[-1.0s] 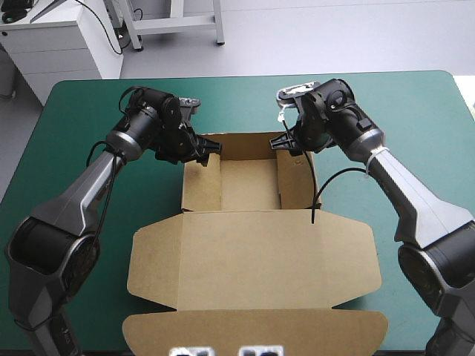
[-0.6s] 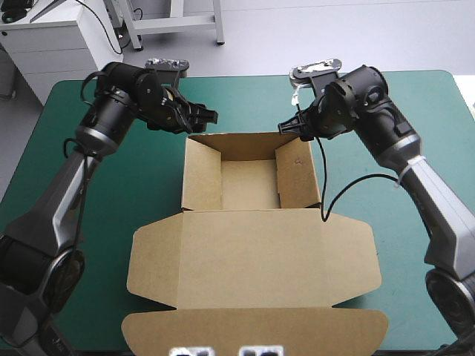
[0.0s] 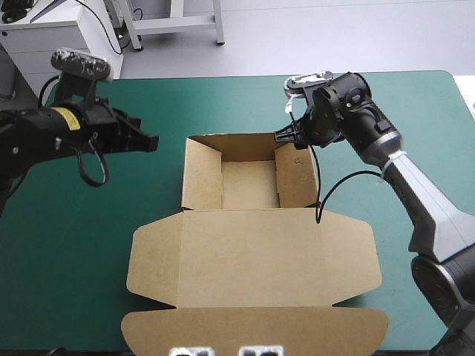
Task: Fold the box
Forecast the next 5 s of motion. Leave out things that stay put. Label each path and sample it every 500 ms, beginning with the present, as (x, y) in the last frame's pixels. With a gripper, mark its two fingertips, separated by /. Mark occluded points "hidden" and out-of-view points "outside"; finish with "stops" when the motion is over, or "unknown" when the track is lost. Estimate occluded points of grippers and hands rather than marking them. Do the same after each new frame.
brown cardboard box: (254, 243) (254, 243) (281, 234) (325, 219) (368, 204) (396, 205) (415, 215) (420, 218) stops
left gripper: (140, 142)/(134, 135) (124, 221)/(120, 213) (118, 260)/(114, 251) (117, 275)/(113, 266) (115, 290)/(112, 281) (115, 295)/(111, 286) (114, 295)/(110, 285) (113, 307)/(109, 287) (112, 321)/(107, 289) (104, 326)/(102, 288) (104, 326)/(102, 288)
right gripper: (297, 149)/(319, 145) (298, 158)/(319, 154) (333, 160)/(351, 157) (388, 158)/(401, 157) (443, 156)/(451, 156) outside outside outside (413, 259)/(421, 237) (393, 315)/(399, 283) (392, 326)/(396, 289)

